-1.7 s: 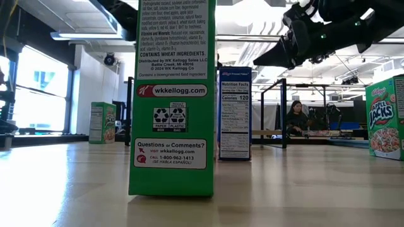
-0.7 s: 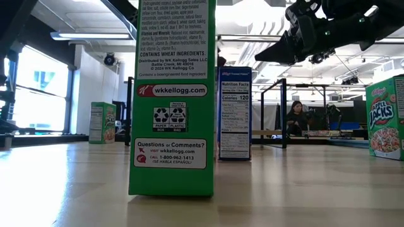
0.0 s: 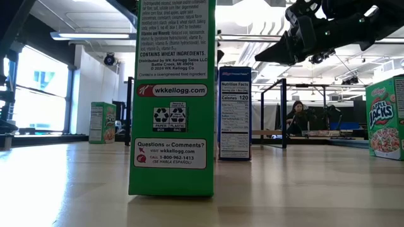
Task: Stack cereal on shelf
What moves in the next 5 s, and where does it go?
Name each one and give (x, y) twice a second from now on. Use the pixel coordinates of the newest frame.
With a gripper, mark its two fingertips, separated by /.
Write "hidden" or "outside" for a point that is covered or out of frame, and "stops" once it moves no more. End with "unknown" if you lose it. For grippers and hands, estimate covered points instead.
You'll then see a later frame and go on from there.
robot's left gripper: (227, 82)/(227, 82) (223, 79)/(223, 79) (225, 78)/(225, 78) (228, 79)/(228, 79) (230, 92)/(230, 92) (227, 89)/(227, 89) (224, 89)/(224, 89) (223, 74)/(223, 74) (202, 51)/(202, 51) (183, 46)/(183, 46) (181, 52)/(181, 52)
robot's right gripper: (256, 58)/(256, 58) (256, 59)/(256, 59) (255, 59)/(255, 60) (254, 59)/(254, 59) (255, 60)/(255, 60) (255, 61)/(255, 61) (255, 61)/(255, 61) (255, 62)/(256, 62) (244, 57)/(244, 57) (220, 86)/(220, 86) (221, 103)/(221, 103)

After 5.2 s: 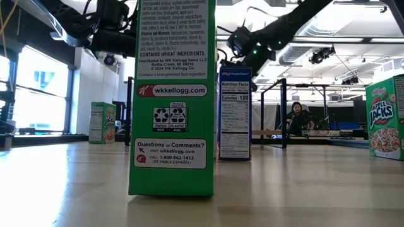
robot's right gripper: (222, 102)/(222, 102) (218, 103)/(218, 103) (220, 100)/(220, 100) (216, 106)/(216, 106) (217, 98)/(217, 98) (230, 71)/(230, 71) (256, 43)/(256, 43) (314, 64)/(323, 68) (369, 78)/outside (376, 100)/outside (378, 104)/outside

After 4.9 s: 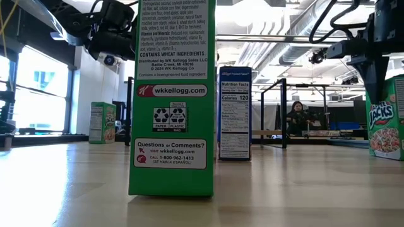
green Apple Jacks cereal box: (391, 118) (376, 107) (267, 50) (236, 88) hidden hidden hidden hidden hidden hidden hidden
robot's left gripper: (182, 57)/(182, 57) (182, 58)/(182, 58) (182, 58)/(182, 58) (182, 58)/(182, 58) (182, 58)/(182, 58) (182, 58)/(182, 58) (182, 58)/(182, 58) (181, 60)/(181, 60) (183, 51)/(183, 51) (201, 43)/(197, 40) (225, 75)/(218, 73)
robot's right gripper: (377, 104)/outside (360, 92)/(376, 94) (265, 39)/(270, 43) (236, 76)/(235, 76) (240, 100)/(239, 99) (235, 100)/(234, 98) (228, 84)/(228, 82) (234, 61)/(234, 61) (236, 44)/(236, 44) (248, 51)/(248, 51) (253, 43)/(253, 43)

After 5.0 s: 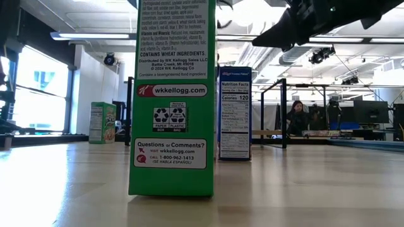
robot's left gripper: (225, 75)/(218, 73) (226, 92)/(216, 94) (222, 94)/(213, 96) (214, 95)/(208, 96) (211, 76)/(209, 76) (203, 80)/(203, 81) (203, 80)/(203, 82) (204, 70)/(204, 71) (222, 76)/(222, 76) (221, 83)/(221, 83) (208, 60)/(208, 60)
robot's right gripper: (253, 43)/(253, 43) (259, 43)/(259, 44) (259, 43)/(259, 43) (259, 43)/(259, 44) (260, 44)/(260, 44) (260, 44)/(260, 44) (260, 44)/(260, 44) (260, 45)/(260, 45) (258, 51)/(257, 51) (250, 49)/(250, 49) (232, 76)/(232, 76)

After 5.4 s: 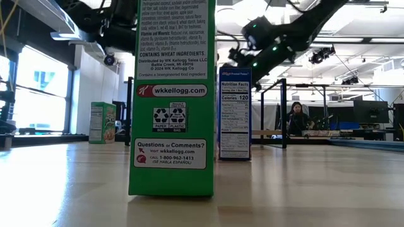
blue Frosted Flakes cereal box: (235, 113) (235, 113) (235, 113) (235, 113) (235, 113) (235, 113) (230, 115) (221, 117) (211, 117) (207, 117) (207, 117)
robot's left gripper: (191, 56)/(191, 56) (190, 58)/(190, 58) (190, 58)/(190, 58) (191, 57)/(191, 57) (198, 42)/(198, 42) (193, 64)/(192, 64) (199, 73)/(199, 73) (198, 73)/(197, 72) (203, 63)/(198, 56) (211, 73)/(205, 65) (220, 88)/(211, 85)
robot's right gripper: (221, 96)/(221, 96) (218, 103)/(218, 103) (217, 100)/(217, 100) (223, 87)/(223, 87) (239, 65)/(239, 65) (254, 54)/(254, 54) (245, 94)/(245, 94) (241, 107)/(241, 107) (237, 111)/(237, 111) (232, 118)/(232, 118) (232, 118)/(232, 118)

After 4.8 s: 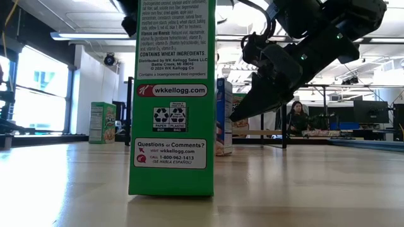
robot's left gripper: (219, 88)/(210, 84) (219, 88)/(211, 86) (201, 64)/(196, 62) (173, 73)/(173, 74) (175, 83)/(174, 85) (175, 83)/(175, 85) (175, 76)/(174, 79) (162, 84)/(163, 86) (166, 85)/(166, 85) (165, 78)/(165, 78) (160, 89)/(161, 89)

